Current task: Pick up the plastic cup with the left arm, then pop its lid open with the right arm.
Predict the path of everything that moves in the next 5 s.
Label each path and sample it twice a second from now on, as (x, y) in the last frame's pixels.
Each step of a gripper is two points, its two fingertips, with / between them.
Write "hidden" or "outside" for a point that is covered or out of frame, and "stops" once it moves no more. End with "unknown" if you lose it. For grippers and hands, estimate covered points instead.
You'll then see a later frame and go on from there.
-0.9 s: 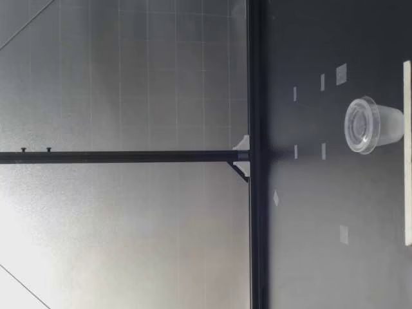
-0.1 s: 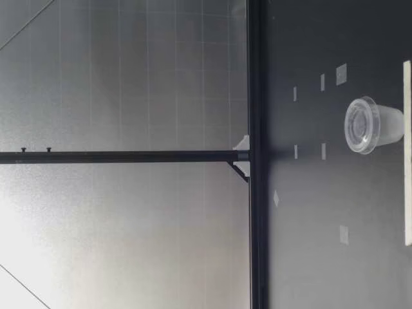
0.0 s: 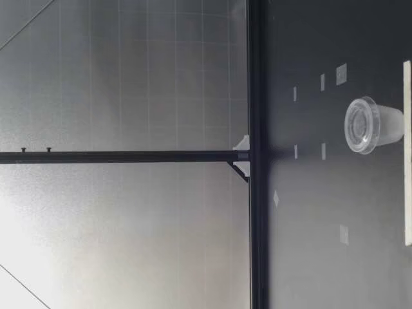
clear plastic cup: (377, 126) (377, 126) (377, 126) (377, 126) (377, 126) (377, 126) (377, 126) (374, 127) (376, 120) (374, 119) (303, 121)
clear plastic lid: (361, 126) (361, 126) (361, 126) (361, 126) (361, 126) (361, 126) (361, 126) (359, 125) (373, 104) (372, 104) (298, 108)
left gripper: outside (171, 293)/(165, 291) (241, 253)/(231, 249) (317, 207)/(297, 204) (358, 178)/(330, 179) (383, 157)/(350, 163) (404, 145)/(370, 153) (400, 132)/(364, 144) (402, 127)/(369, 136) (400, 124)/(372, 132) (331, 124)/(311, 130)
right gripper: outside (145, 30)/(148, 28) (221, 72)/(222, 70) (276, 100)/(274, 99) (311, 104)/(308, 104) (328, 104)/(325, 104) (344, 103)/(340, 104) (360, 108)/(356, 108) (373, 100)/(368, 101) (373, 100)/(368, 101) (298, 85)/(299, 85)

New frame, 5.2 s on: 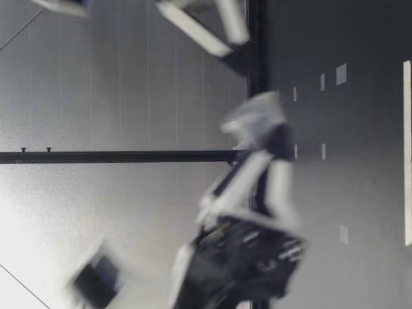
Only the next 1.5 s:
clear plastic cup: (256, 122) (130, 179) (149, 158) (151, 160)
clear plastic lid: (250, 110) (114, 175) (127, 159) (95, 185)
left gripper: (285, 125)/(269, 130) (151, 170)/(153, 173) (170, 149)/(172, 153) (172, 149)/(174, 153)
right gripper: (248, 75)/(252, 75) (151, 61)/(196, 67) (95, 105)/(147, 120) (0, 74)/(40, 108)

